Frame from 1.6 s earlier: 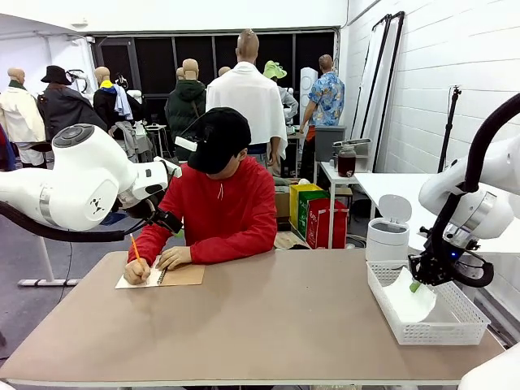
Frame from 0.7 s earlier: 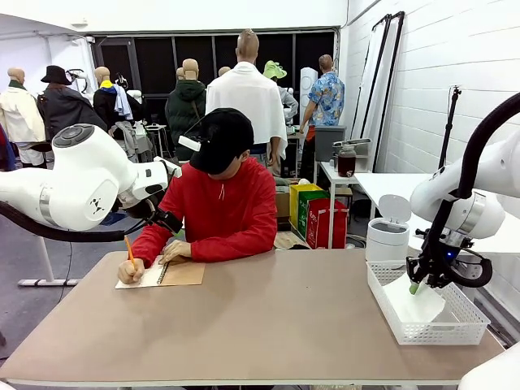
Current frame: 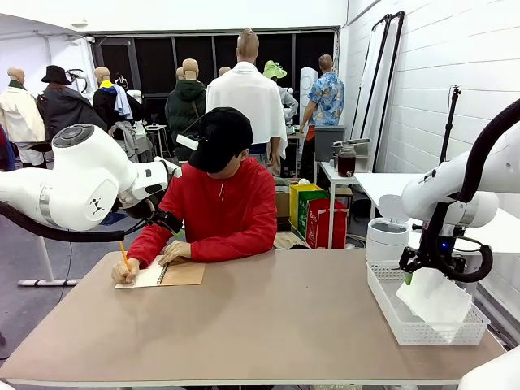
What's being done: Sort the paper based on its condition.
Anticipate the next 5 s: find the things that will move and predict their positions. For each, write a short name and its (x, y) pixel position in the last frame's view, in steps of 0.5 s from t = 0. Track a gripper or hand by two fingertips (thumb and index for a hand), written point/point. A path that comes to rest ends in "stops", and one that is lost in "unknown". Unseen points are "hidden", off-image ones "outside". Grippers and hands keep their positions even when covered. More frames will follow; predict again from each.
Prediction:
flat white paper sheet: (436, 301) (438, 301) (440, 301) (432, 302) (425, 303) (418, 304) stops
orange pencil: (125, 259) (123, 260) (120, 260) (119, 260) (119, 260) (118, 260) (145, 252) (195, 245) (220, 258) (227, 265) (226, 265)
hand on the left: (132, 274)/(128, 277) (130, 274)/(124, 277) (127, 274)/(121, 278) (125, 273)/(119, 277) (123, 272)/(118, 276) (122, 271)/(116, 275) (143, 259)/(137, 263) (181, 242)/(177, 248) (167, 264)/(161, 273) (155, 275)/(147, 285) (155, 274)/(147, 282)
hand on the right: (165, 250)/(159, 263) (165, 250)/(159, 263) (165, 250)/(159, 263) (165, 251)/(159, 264) (165, 251)/(159, 264) (166, 251)/(159, 264) (172, 241)/(167, 255) (196, 239)/(194, 246) (219, 250)/(215, 258) (227, 253)/(219, 260) (216, 254)/(206, 262)
robot's right gripper: (440, 288)/(408, 282) (442, 286)/(409, 281) (442, 286)/(409, 281) (440, 273)/(407, 268) (436, 249)/(403, 246) (425, 240)/(392, 237) (396, 241)/(367, 242) (375, 242)/(351, 248) (370, 240)/(346, 244) (361, 232)/(338, 240) (334, 221)/(313, 232)

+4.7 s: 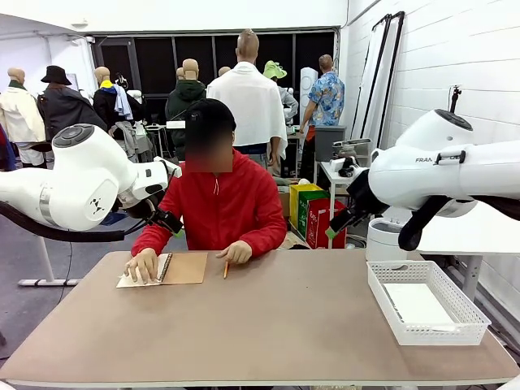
white notebook page: (143, 270) (144, 269) (145, 267) (146, 266) (148, 265) (153, 260) (162, 249) (178, 236) (191, 226) (193, 231) (208, 232)
hand on the left: (155, 275)/(146, 283) (155, 274)/(147, 282) (155, 274)/(147, 282) (157, 273)/(150, 280) (166, 268)/(158, 276) (177, 260)/(169, 267) (192, 247)/(185, 253) (200, 226)/(195, 233) (200, 210)/(197, 218) (193, 220)/(193, 226) (204, 223)/(205, 228)
hand on the right: (227, 251)/(217, 257) (208, 255)/(199, 265) (190, 260)/(180, 273) (176, 263)/(166, 280) (176, 264)/(165, 280) (177, 264)/(165, 280) (177, 264)/(166, 280) (177, 264)/(166, 280) (178, 260)/(168, 276) (192, 241)/(185, 252) (217, 233)/(211, 237)
robot's right gripper: (349, 223)/(327, 233) (331, 222)/(311, 234) stops

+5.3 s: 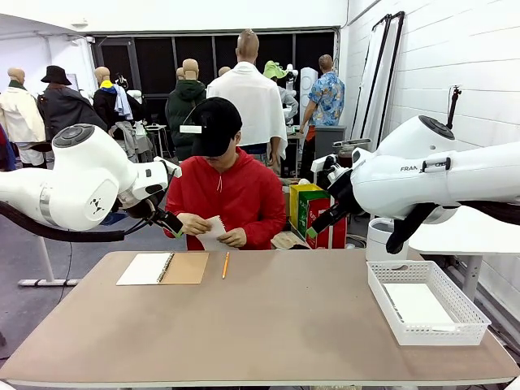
white notebook page: (213, 233) (215, 232) (215, 230) (211, 224) (207, 218) hidden hidden hidden hidden hidden hidden
hand on the left: (209, 224)/(210, 229) (207, 227)/(210, 235) (206, 227)/(209, 238) (202, 219)/(205, 232) (197, 212)/(201, 226) (202, 212)/(205, 222) (206, 211)/(210, 218) (201, 207)/(203, 218) (195, 202)/(196, 219) (190, 206)/(192, 229) (187, 212)/(195, 235)
hand on the right: (223, 234)/(217, 238) (224, 227)/(218, 234) (223, 220)/(217, 230) (214, 216)/(207, 225) (204, 211)/(197, 219) (210, 212)/(198, 225) (217, 213)/(200, 230) (211, 208)/(194, 220) (206, 203)/(187, 210) (194, 207)/(183, 217) (202, 217)/(195, 224)

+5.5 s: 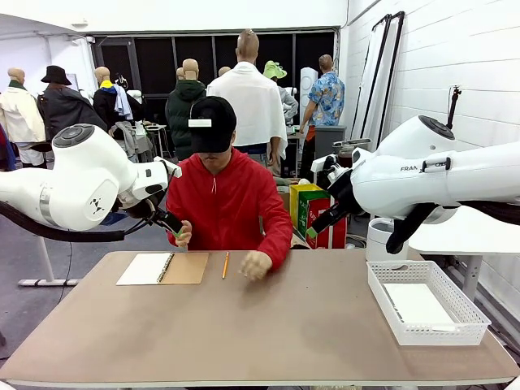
orange pencil: (225, 265) (225, 265) (225, 265) (222, 260) (198, 240) (154, 238) (140, 255) stops
hand on the left: (185, 223)/(188, 236) (188, 235)/(190, 242) (191, 236)/(194, 242) (195, 235)/(196, 243) (192, 236)/(191, 245) (159, 243)/(154, 251) (151, 265)/(148, 272) stops
hand on the right: (245, 262)/(239, 272) (262, 253)/(249, 262) (232, 247)/(238, 257) (222, 248)/(231, 256) (208, 234)/(208, 243) (187, 237)/(182, 250) (164, 254)/(156, 268) (165, 256)/(155, 271) stops
robot's right gripper: (332, 221)/(312, 232) (332, 221)/(312, 232) (332, 221)/(312, 232) (331, 220)/(311, 232) (301, 227)/(285, 244) (283, 246)/(270, 265) (283, 245)/(269, 264) (278, 248)/(265, 267) (263, 264)/(252, 282) (259, 272)/(250, 289) (261, 274)/(252, 290)

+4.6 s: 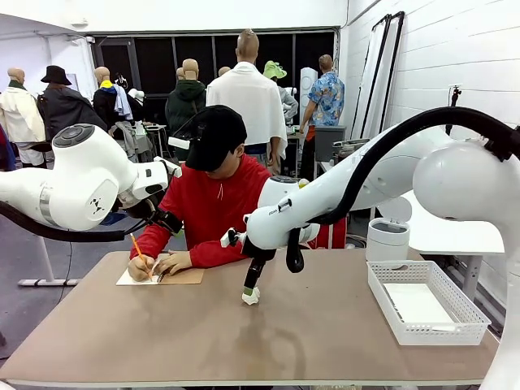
white notebook page: (251, 296) (251, 296) (251, 296) (251, 296) (251, 296) (260, 287) (284, 266) (307, 245) (344, 236) (343, 236) (365, 222)
orange pencil: (141, 257) (140, 257) (139, 257) (138, 257) (137, 257) (135, 257) (133, 257) (132, 257) (128, 256) (124, 259) (121, 260)
hand on the left: (152, 268)/(149, 275) (150, 268)/(147, 274) (148, 268)/(144, 274) (147, 267)/(143, 274) (146, 267)/(141, 273) (143, 267)/(139, 273) (140, 268)/(135, 273) (137, 269)/(132, 274) (135, 268)/(130, 273) (130, 269)/(124, 274) (127, 269)/(121, 273)
robot's right gripper: (259, 273)/(250, 289) (260, 274)/(252, 290) (260, 277)/(251, 293) (259, 280)/(250, 295) (258, 284)/(251, 296) (256, 289)/(252, 295) (259, 285)/(257, 288) (311, 248)/(308, 250) (346, 236)/(342, 238) (346, 236)/(342, 238) (362, 223)/(358, 224)

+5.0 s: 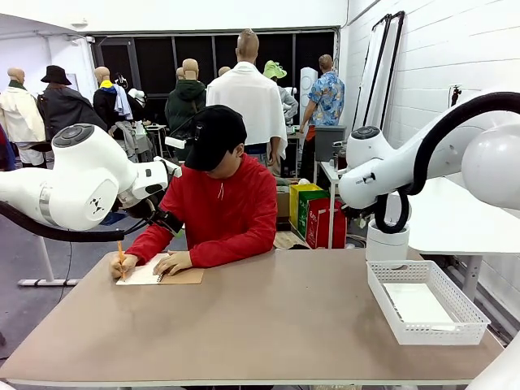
white notebook page: (365, 222) (374, 220) (383, 219) (385, 222) hidden hidden hidden hidden hidden hidden hidden
white notebook page: (143, 269) (143, 269) (143, 269) (143, 269) (143, 269) (144, 267) (143, 266) (145, 262) (149, 259) (155, 251) (158, 246)
orange pencil: (121, 260) (130, 256) (150, 252) (200, 256) (224, 271) stops
hand on the left: (127, 269)/(121, 273) (129, 261)/(122, 266) (142, 251)/(134, 256) (166, 251)/(162, 258) (154, 273)/(148, 284) (156, 271)/(152, 280) (154, 271)/(150, 278) (154, 271)/(147, 279) (162, 269)/(151, 279) (175, 258)/(165, 265) (180, 253)/(167, 253)
hand on the right: (165, 256)/(154, 272) (168, 249)/(155, 266) (175, 244)/(162, 260) (200, 250)/(194, 259) (226, 258)/(221, 268) (226, 258)/(221, 267) (219, 256)/(210, 263) (178, 262)/(168, 279) (170, 264)/(159, 282) stops
robot's right gripper: (362, 223)/(358, 224) (377, 219)/(372, 219) (387, 218)/(382, 218) (389, 221)/(384, 221) (393, 222)/(383, 222) (400, 221)/(378, 221) (401, 220)/(375, 220) (401, 220)/(376, 220) (401, 220)/(376, 220) (401, 220)/(376, 220) (384, 210)/(359, 209)

